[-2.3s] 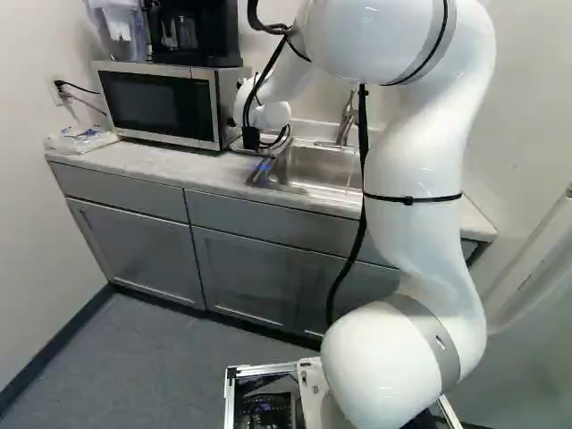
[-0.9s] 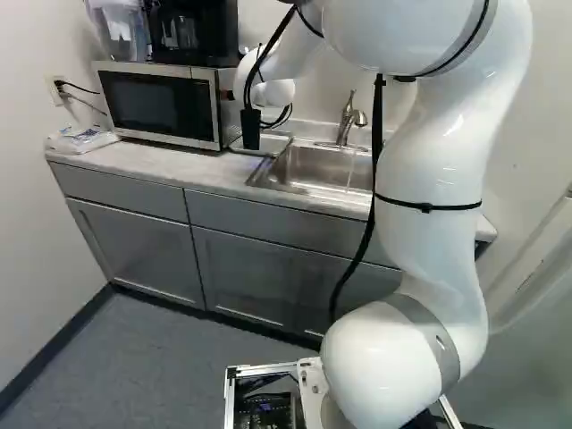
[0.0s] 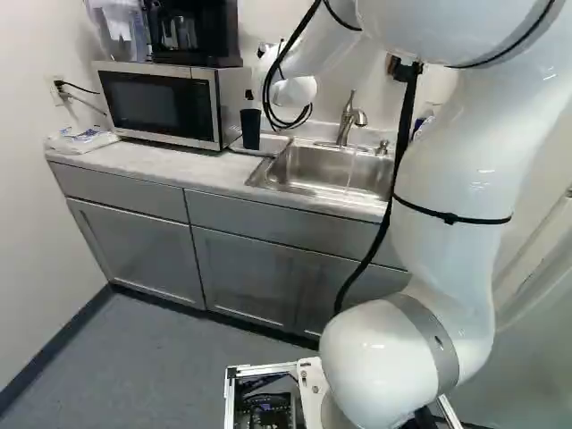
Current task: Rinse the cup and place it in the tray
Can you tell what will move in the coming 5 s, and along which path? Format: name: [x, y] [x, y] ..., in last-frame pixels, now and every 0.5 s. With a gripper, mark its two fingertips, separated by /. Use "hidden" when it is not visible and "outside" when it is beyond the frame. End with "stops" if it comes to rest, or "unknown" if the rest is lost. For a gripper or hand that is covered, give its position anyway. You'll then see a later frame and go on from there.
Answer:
black gripper with orange tips: [252, 95]/[286, 98] [265, 97]/[299, 100] [279, 97]/[313, 101] [292, 94]/[326, 97] [301, 86]/[336, 90] [310, 79]/[345, 82] [313, 77]/[349, 80] [317, 75]/[352, 78] [322, 75]/[358, 79] stops

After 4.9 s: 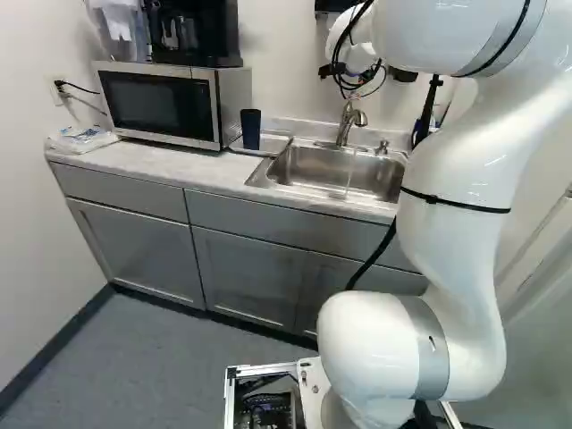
black gripper with orange tips: [323, 79]/[358, 82] [321, 81]/[357, 85] [320, 83]/[356, 87] [319, 85]/[355, 90] [318, 87]/[354, 91] [317, 88]/[353, 93] [316, 90]/[353, 94] [315, 90]/[352, 95] [310, 87]/[348, 92] [301, 88]/[340, 93] [295, 100]/[334, 105]

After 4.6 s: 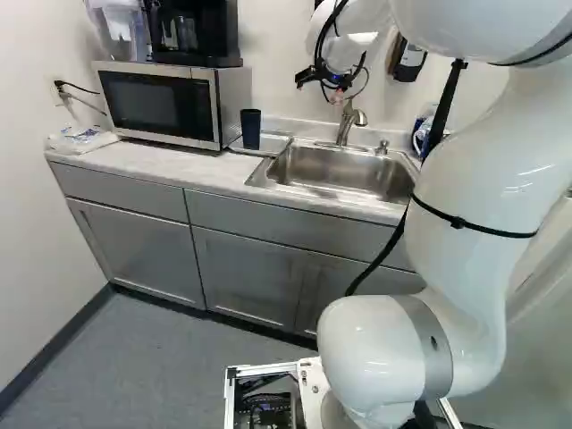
metal faucet handle: [349, 105] [349, 105] [349, 105] [349, 105] [349, 105] [349, 105] [349, 105] [349, 104] [349, 102] [348, 100] [339, 97]
black gripper with orange tips: [299, 88]/[338, 94] [294, 103]/[333, 108] [300, 120]/[343, 123] [314, 132]/[357, 135] [324, 135]/[369, 138] stops

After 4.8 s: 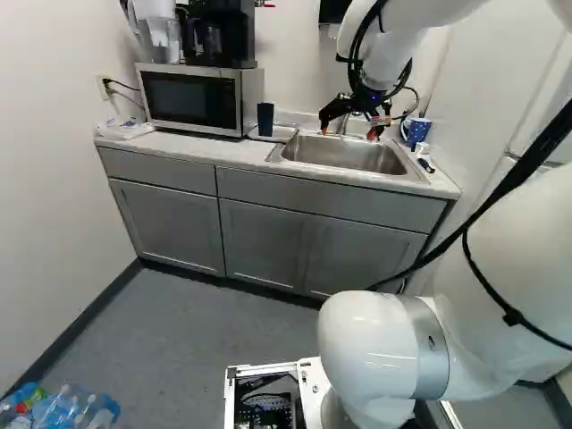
metal faucet handle: [346, 98] [327, 96] [317, 94] stops
black gripper with orange tips: [324, 135]/[369, 138] [324, 135]/[369, 138] [324, 135]/[369, 138] [324, 135]/[369, 138] [324, 135]/[369, 138] [323, 136]/[368, 139] [321, 140]/[367, 143] [317, 146]/[363, 149] [311, 156]/[357, 160] [305, 168]/[350, 172] [299, 179]/[345, 183]

